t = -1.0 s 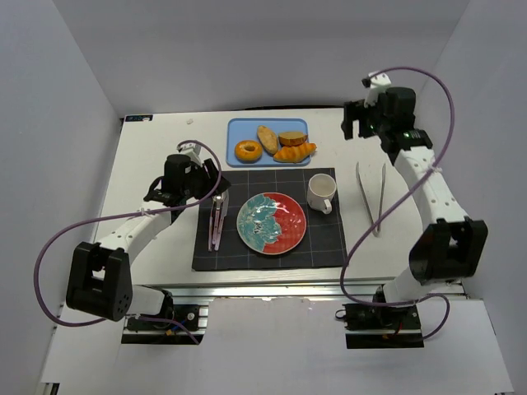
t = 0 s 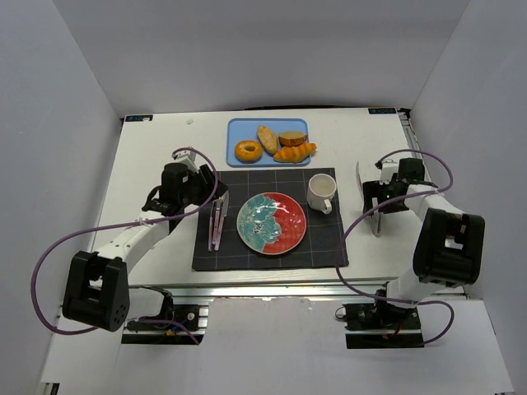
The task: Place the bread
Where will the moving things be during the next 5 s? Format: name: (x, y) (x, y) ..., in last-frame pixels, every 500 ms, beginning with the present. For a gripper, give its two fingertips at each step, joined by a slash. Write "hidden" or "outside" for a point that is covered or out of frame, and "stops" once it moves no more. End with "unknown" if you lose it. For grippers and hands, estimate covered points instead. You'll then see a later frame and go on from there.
metal tongs: (372, 198) (370, 191) (321, 134) (290, 146) (282, 152) (279, 154) (287, 166) (297, 192) (294, 185) (283, 151) (308, 138)
orange bagel: (248, 151) (248, 151) (248, 151) (248, 151) (247, 151) (246, 151) (251, 162) (261, 196) (267, 208) (270, 214) (270, 214)
robot's left gripper: (213, 190)/(227, 186) (211, 189)/(225, 185) (207, 193)/(221, 189) (203, 199)/(217, 194) (198, 203)/(213, 198) (198, 204)/(212, 199) (198, 205)/(213, 199) (202, 198)/(217, 193) (204, 192)/(219, 188) (203, 192)/(218, 187) (196, 204)/(211, 199)
robot's right gripper: (364, 211)/(387, 208) (369, 205)/(378, 204) (360, 170)/(362, 169) (306, 146)/(309, 138) (288, 154)/(289, 142) (281, 159)/(282, 148) (282, 157)/(283, 154) (307, 194)/(307, 190) (313, 218)/(312, 204) (296, 179)/(298, 169) (298, 146)/(302, 137)

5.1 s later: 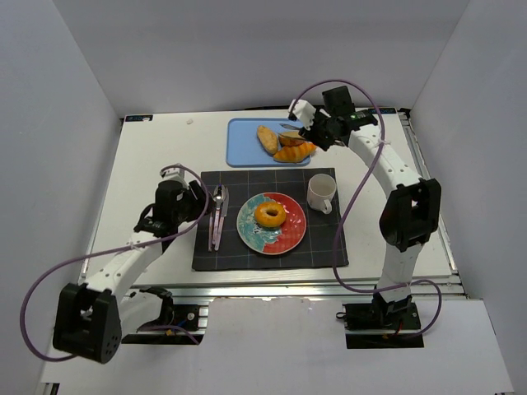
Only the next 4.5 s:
metal tongs: (313, 136) (313, 142) (314, 141) (317, 148) (313, 195) (315, 216) (315, 216) (354, 192) (386, 191) (380, 200)
bread slice with brown crust: (292, 138) (291, 137) (287, 129) (280, 131) (267, 181) (271, 204) (272, 206) stops
robot's left gripper: (199, 206)/(214, 200) (195, 195)/(209, 192) (195, 194)/(211, 191) (198, 190)/(213, 187) (199, 184)/(214, 180) stops
robot's right gripper: (314, 144)/(318, 135) (319, 149)/(322, 139) (321, 148)/(321, 147) (321, 138)/(322, 135) (320, 204)/(321, 201) (322, 224)/(324, 216) (320, 219)/(321, 212) (374, 173)/(377, 172) (379, 205)/(394, 207) (382, 189)/(408, 188)

